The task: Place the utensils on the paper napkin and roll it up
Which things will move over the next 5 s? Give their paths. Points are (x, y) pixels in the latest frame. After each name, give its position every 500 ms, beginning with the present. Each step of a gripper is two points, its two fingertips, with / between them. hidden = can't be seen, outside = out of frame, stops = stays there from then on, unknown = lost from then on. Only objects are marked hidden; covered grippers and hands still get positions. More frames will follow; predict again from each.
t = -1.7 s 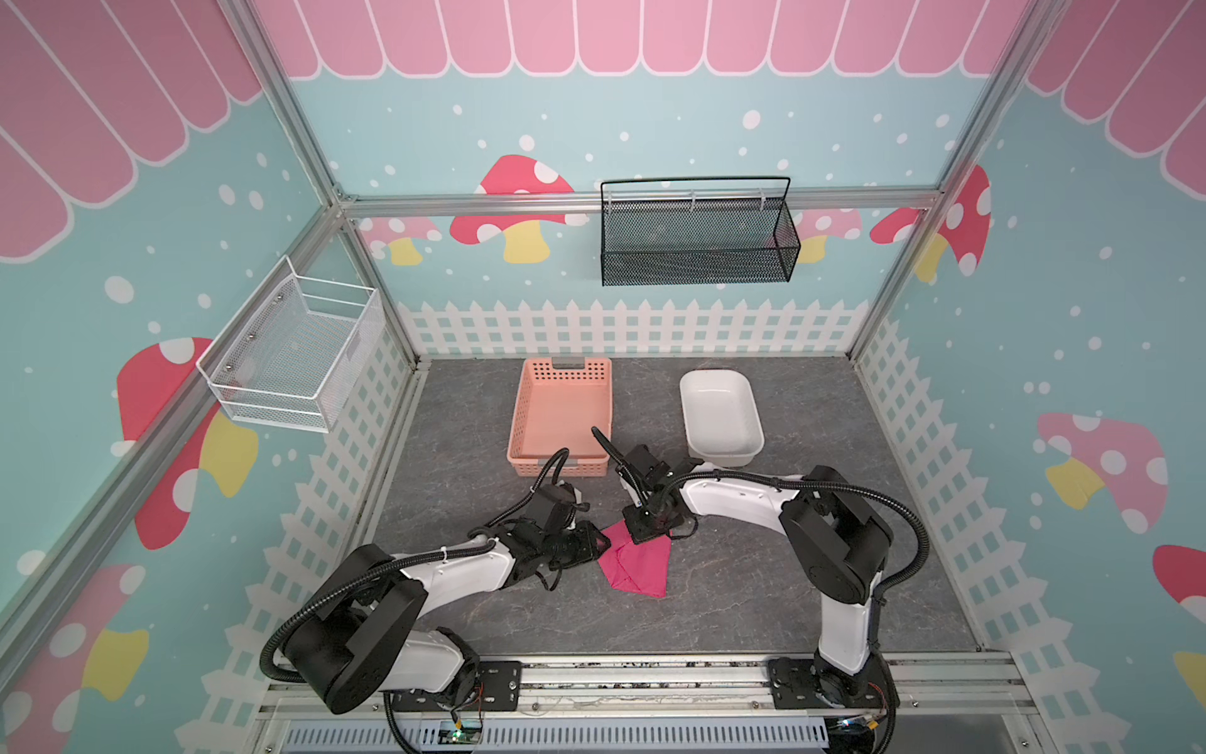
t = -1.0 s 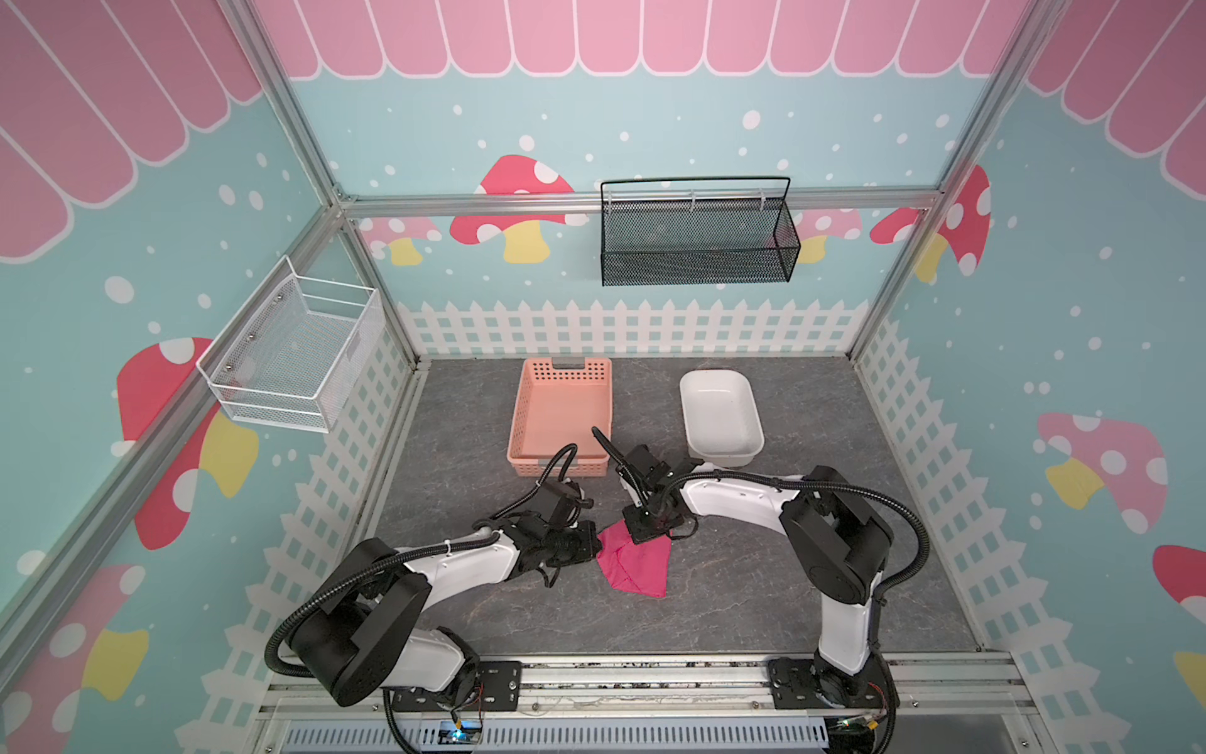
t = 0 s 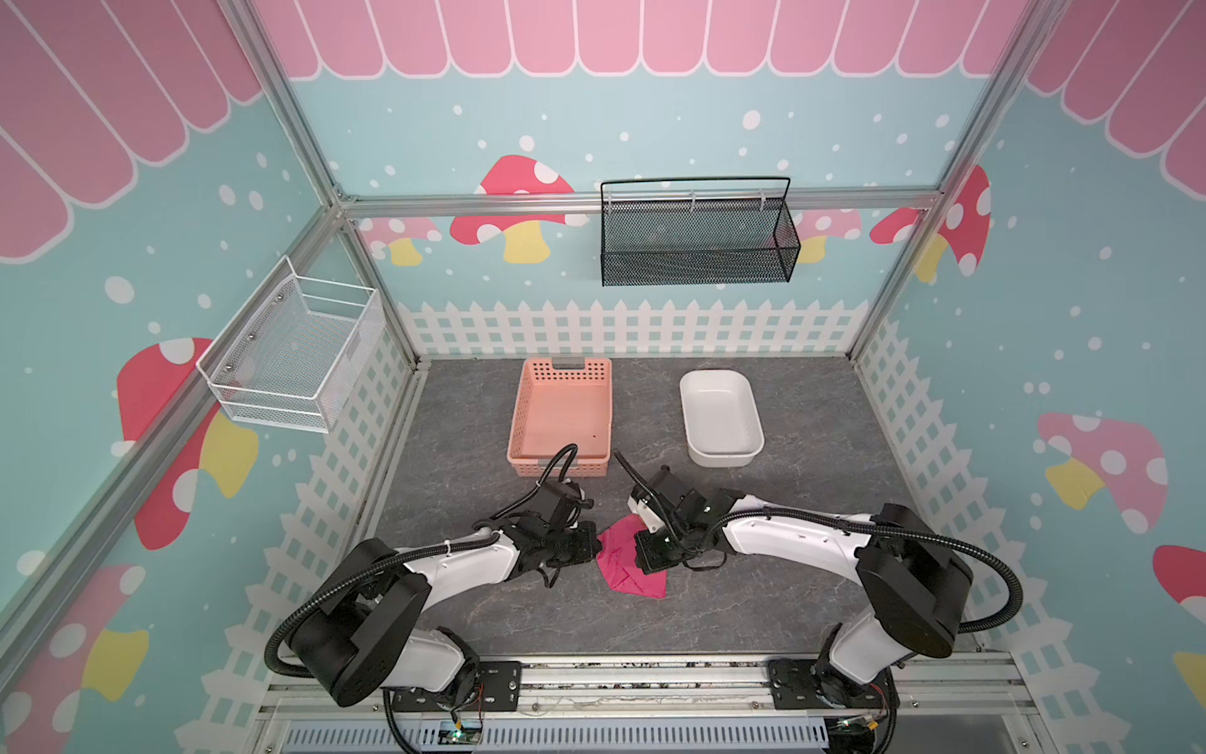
pink paper napkin: (633, 554) (634, 555) (636, 556) (640, 556) (650, 553) (653, 552) (655, 552) (660, 551) (672, 549) stops
orange plastic spoon: hidden hidden hidden hidden (648, 543) (649, 543) (650, 543) (654, 542) (664, 540) (671, 538) (674, 534)
robot's left gripper: (598, 547)/(601, 546) (598, 547)/(600, 546) (609, 544)/(611, 543) (634, 557)/(636, 556) (646, 558)/(648, 558) (652, 558)/(653, 558) (652, 558)/(653, 557) (658, 550)/(659, 549) (683, 559)/(684, 558) (687, 555)/(688, 555) (689, 546)/(689, 546)
robot's right gripper: (637, 562)/(639, 562) (636, 576)/(638, 576) (633, 579)/(634, 579) (631, 579)/(632, 579) (646, 582)/(648, 582) (669, 588)/(670, 588) (664, 588)/(665, 588) (662, 589)/(663, 589) (662, 588)/(663, 588) (670, 588)/(672, 588) (690, 580)/(691, 580)

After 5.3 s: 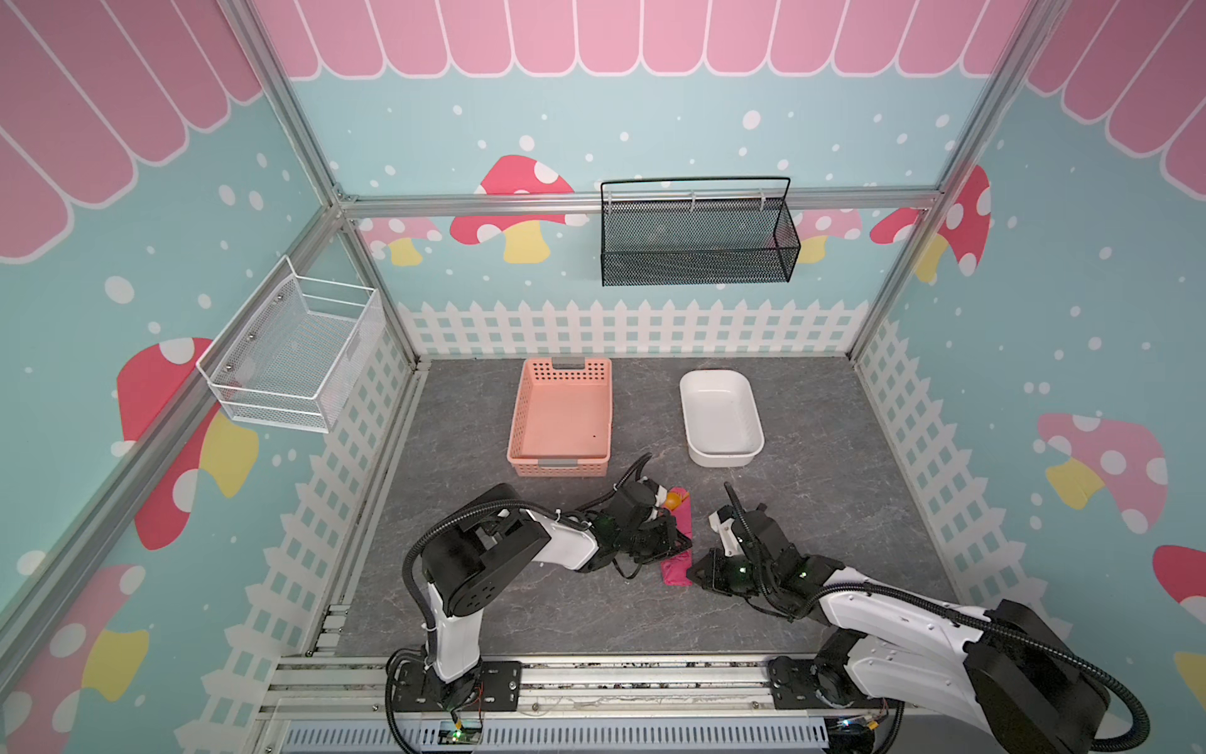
pink paper napkin: (678, 541) (678, 540) (680, 539) (685, 538) (690, 537) (692, 537) (692, 537) (692, 537) (695, 539) (701, 539) (708, 539)
orange plastic spoon: (675, 532) (675, 532) (677, 531) (681, 529) (686, 528) (688, 528) (688, 528) (688, 528) hidden (701, 530) hidden
robot's left gripper: (689, 544)/(690, 544) (689, 544)/(690, 544) (690, 544)/(690, 543) (706, 538)/(707, 537) (708, 542)/(709, 542) (710, 540)/(711, 540) (710, 539)/(711, 539) (711, 539)/(712, 538) (711, 539)/(712, 538) (714, 535)/(715, 535) (736, 539)/(737, 539)

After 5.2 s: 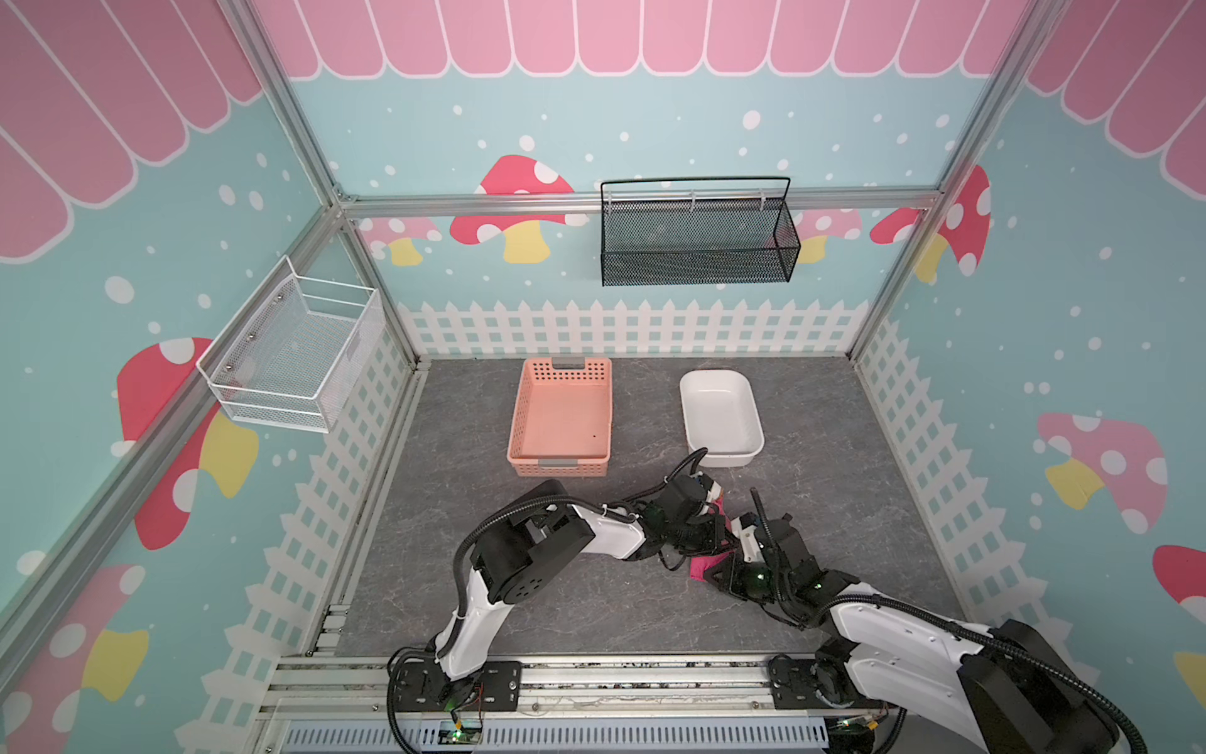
pink paper napkin: (710, 539) (716, 539) (719, 543) (716, 542) (703, 543) (687, 545) stops
orange plastic spoon: hidden (716, 530) hidden hidden hidden (681, 537) stops
robot's left gripper: (737, 544)/(738, 544) (739, 546)/(740, 546) (739, 544)/(740, 544) (729, 537)/(739, 536) (703, 496)/(714, 496) (672, 544)/(677, 544) (679, 552)/(682, 552) stops
robot's right gripper: (706, 576)/(707, 577) (711, 577)/(712, 578) (723, 577)/(724, 578) (718, 580)/(719, 581) (708, 584)/(709, 585) (679, 588)/(680, 589) (679, 590)/(680, 590) (694, 563)/(706, 569) (692, 552)/(706, 560) (687, 558)/(690, 561) (689, 563)/(690, 563)

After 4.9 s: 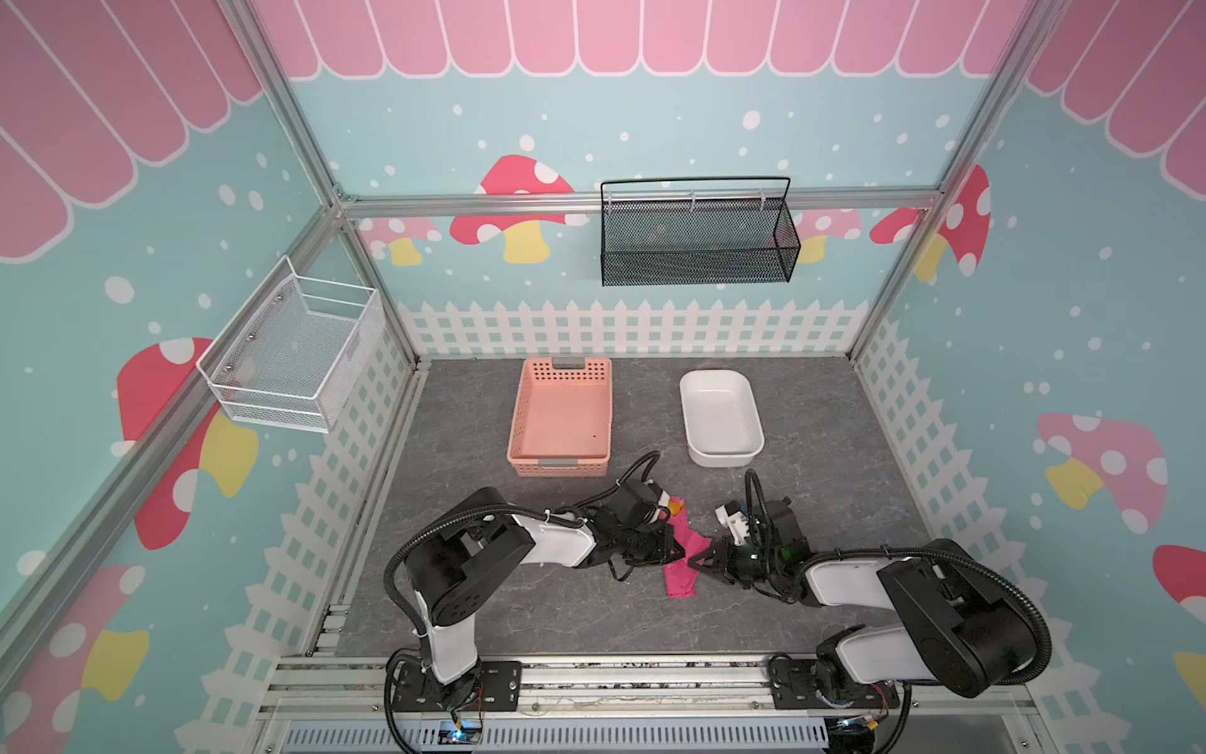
robot's left gripper: (682, 554)/(684, 554) (701, 505)/(704, 505) (695, 515)/(698, 516) (687, 520)/(689, 521) (687, 521)/(689, 521) (685, 520)/(687, 520) (693, 497)/(697, 498) (671, 552)/(673, 552) stops
robot's right gripper: (689, 563)/(690, 563) (690, 564)/(690, 564) (691, 565)/(692, 565) (696, 565)/(696, 565) (699, 564)/(700, 564) (702, 563)/(703, 563) (702, 564)/(703, 564) (686, 570)/(687, 571) (686, 570)/(688, 571) (709, 565)/(718, 570) (688, 550)/(690, 551)

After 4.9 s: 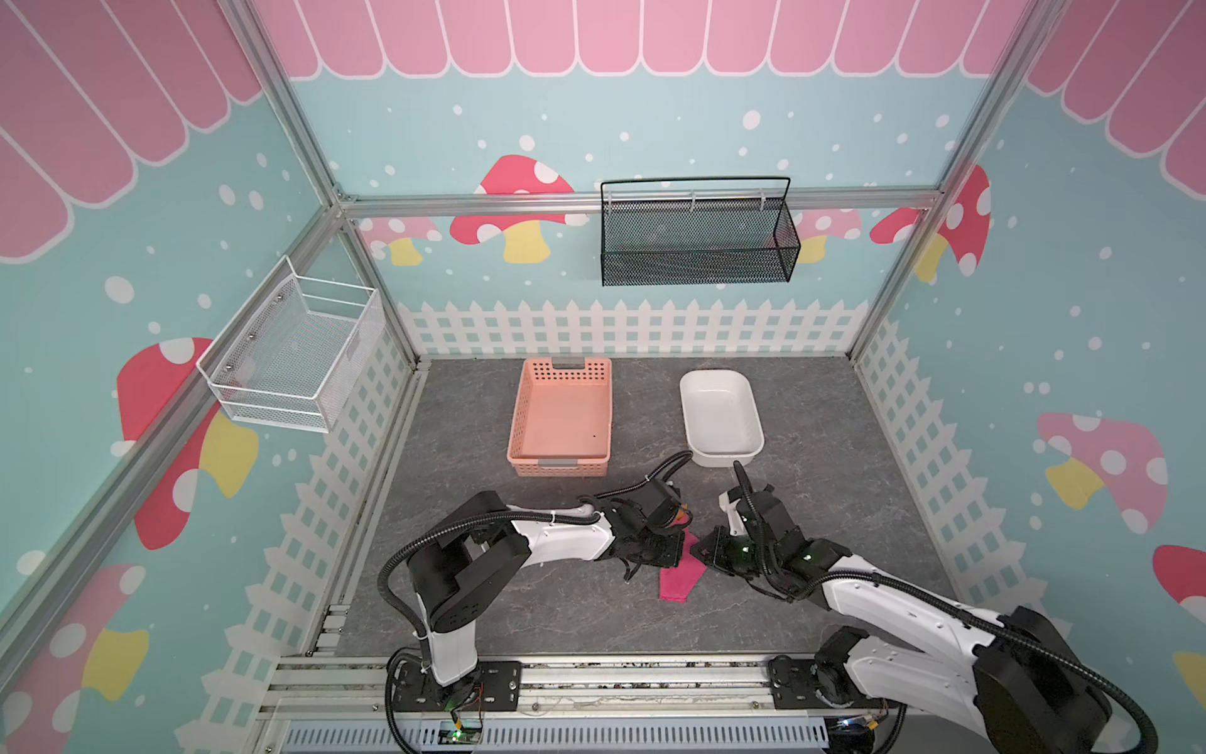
robot's left gripper: (677, 556)/(678, 556) (677, 556)/(679, 556) (676, 555)/(678, 555) (669, 555)/(674, 556) (667, 564)/(671, 564) (667, 564)/(670, 564) (667, 564)/(670, 564) (652, 551)/(662, 551) (645, 558)/(658, 553) (657, 559)/(669, 553) (665, 557)/(676, 549)

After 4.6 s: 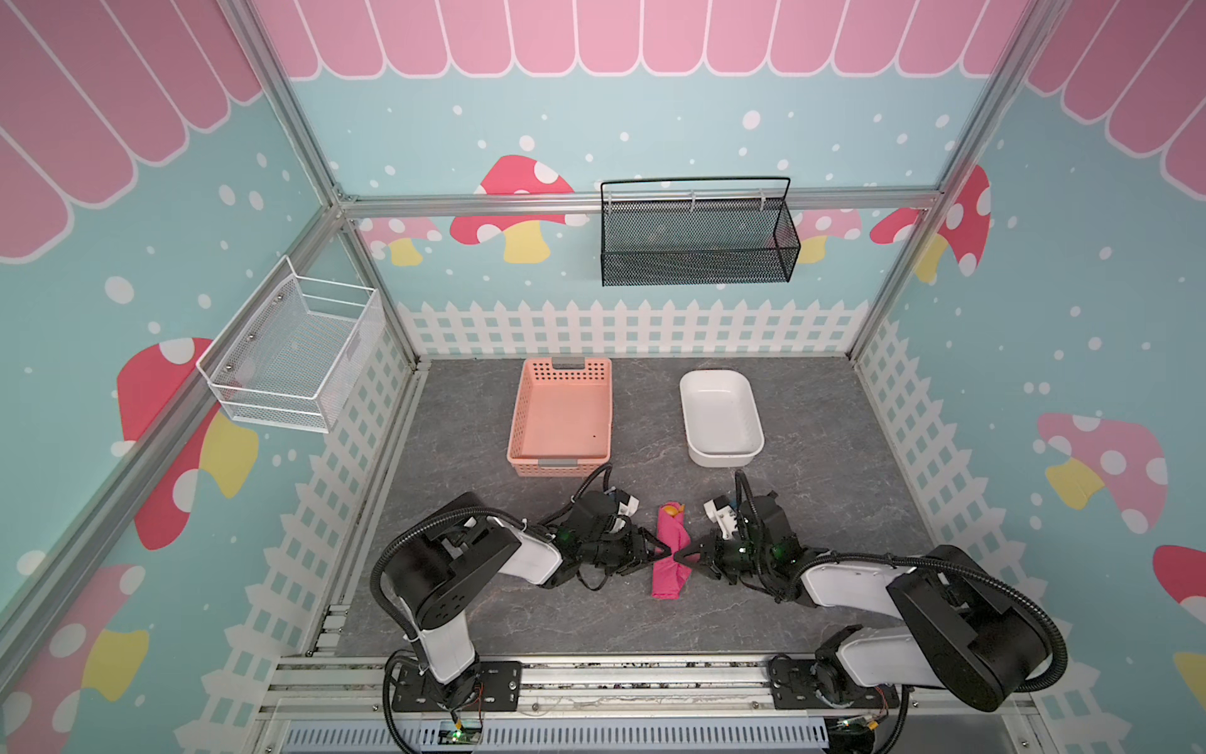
pink paper napkin: (671, 552) (670, 555) (669, 558) (669, 558) (667, 524) (665, 447) (650, 421) (641, 410) (637, 408) (634, 406) (648, 396)
orange plastic spoon: (669, 543) (669, 546) (669, 549) (669, 549) (663, 513) (660, 432) (641, 408) (632, 398) (628, 397) (624, 394) (634, 385)
yellow plastic fork: (673, 543) (673, 546) (673, 549) (673, 549) (667, 513) (663, 432) (647, 406) (639, 395) (636, 393) (634, 391) (645, 381)
robot's left gripper: (658, 560)/(670, 553) (667, 555)/(678, 548) (673, 551)/(681, 544) (674, 550)/(678, 547) (668, 514)/(670, 512) (665, 434)/(666, 435) (645, 408)/(647, 410) (640, 398)/(642, 399) (633, 396)/(636, 398) (631, 395)/(634, 397) (625, 396)/(639, 410)
robot's right gripper: (675, 557)/(676, 557) (673, 558)/(673, 559) (674, 563)/(674, 564) (675, 564)/(675, 565) (681, 533)/(688, 538) (685, 489)/(693, 485) (671, 482)/(672, 462) (637, 466)/(640, 447) (636, 457)/(637, 449) (639, 454)/(640, 451) (649, 448)/(650, 445)

